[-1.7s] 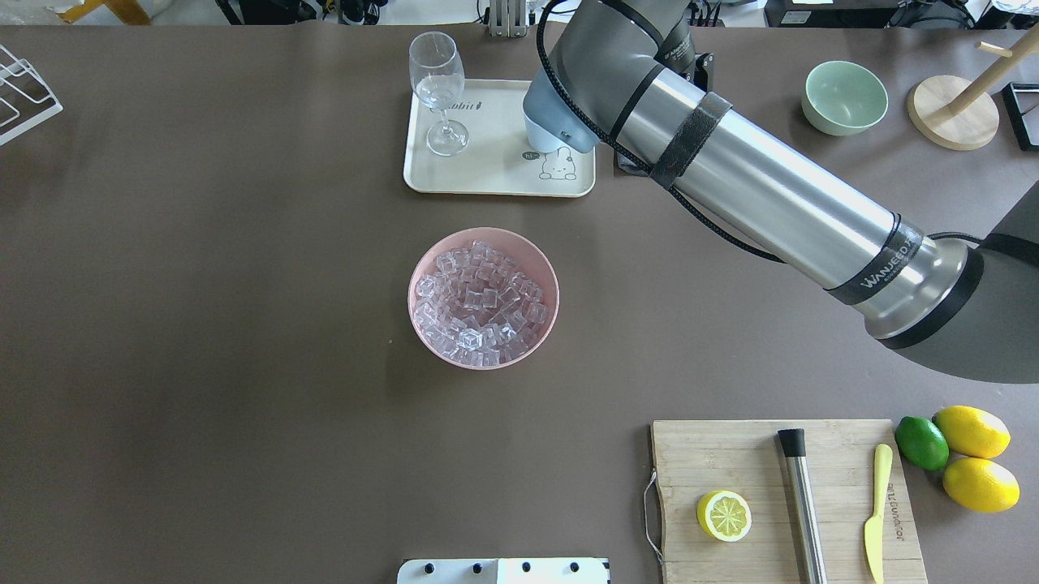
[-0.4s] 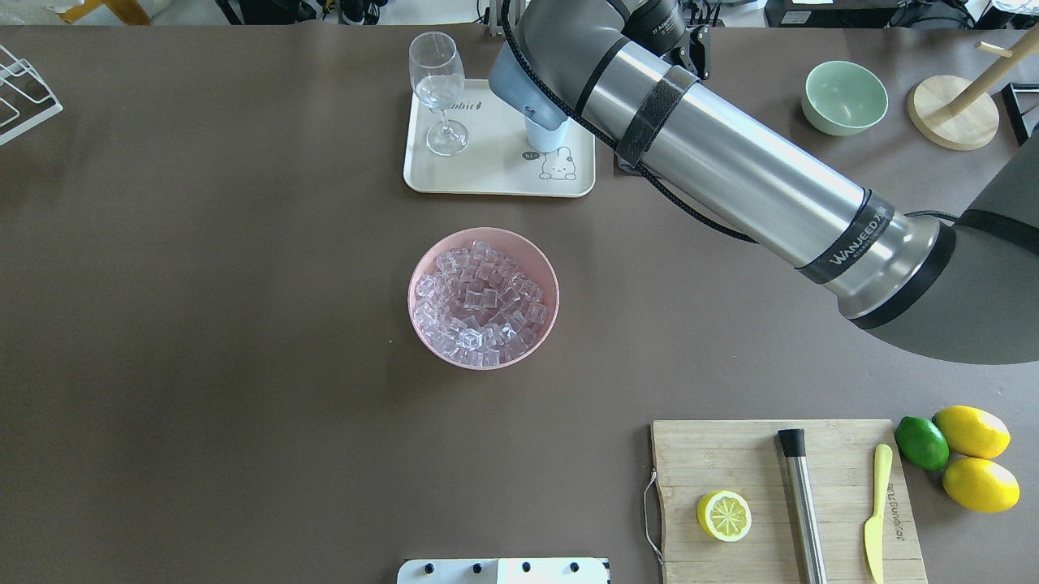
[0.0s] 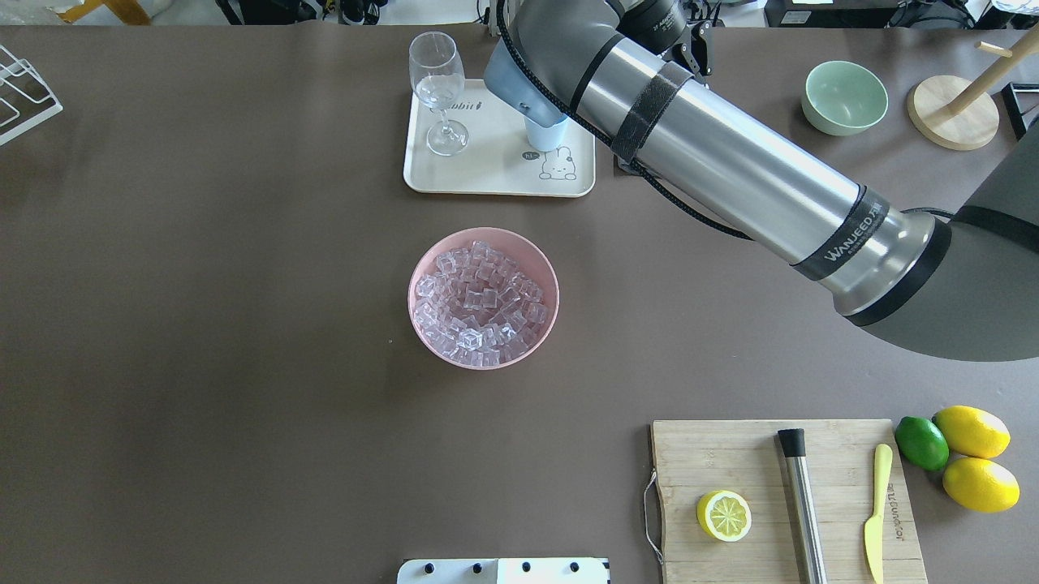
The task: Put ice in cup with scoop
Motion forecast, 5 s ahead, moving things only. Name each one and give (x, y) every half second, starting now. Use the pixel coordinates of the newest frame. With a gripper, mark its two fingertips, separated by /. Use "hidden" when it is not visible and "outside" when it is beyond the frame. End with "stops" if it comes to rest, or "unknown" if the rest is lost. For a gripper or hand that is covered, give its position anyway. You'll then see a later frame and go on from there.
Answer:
metal ice scoop: hidden hidden hidden hidden hidden hidden (812, 128) (880, 162) (948, 196) (988, 218) (993, 228)
robot's right gripper: (694, 135)/(703, 123) (698, 131)/(706, 118) (697, 129)/(705, 117) (692, 131)/(700, 118) (719, 142)/(727, 129) (802, 174)/(813, 162) (887, 208)/(902, 200) (942, 252)/(960, 248) (982, 295)/(999, 294) (994, 313)/(1009, 312) (1000, 322)/(1015, 321)

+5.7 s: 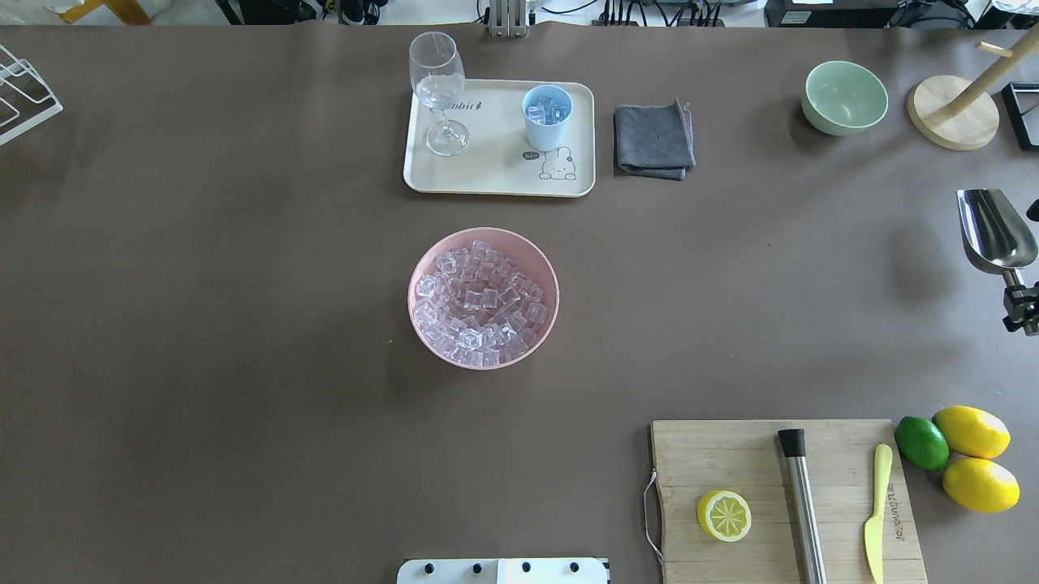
robot's right gripper: (1005, 329)/(1020, 328) (1004, 333)/(1018, 332) (1006, 336)/(1019, 335) (1007, 335)/(1021, 334) (1007, 334)/(1022, 333) (997, 332)/(1037, 330) (999, 322)/outside (1030, 297)/outside outside outside outside

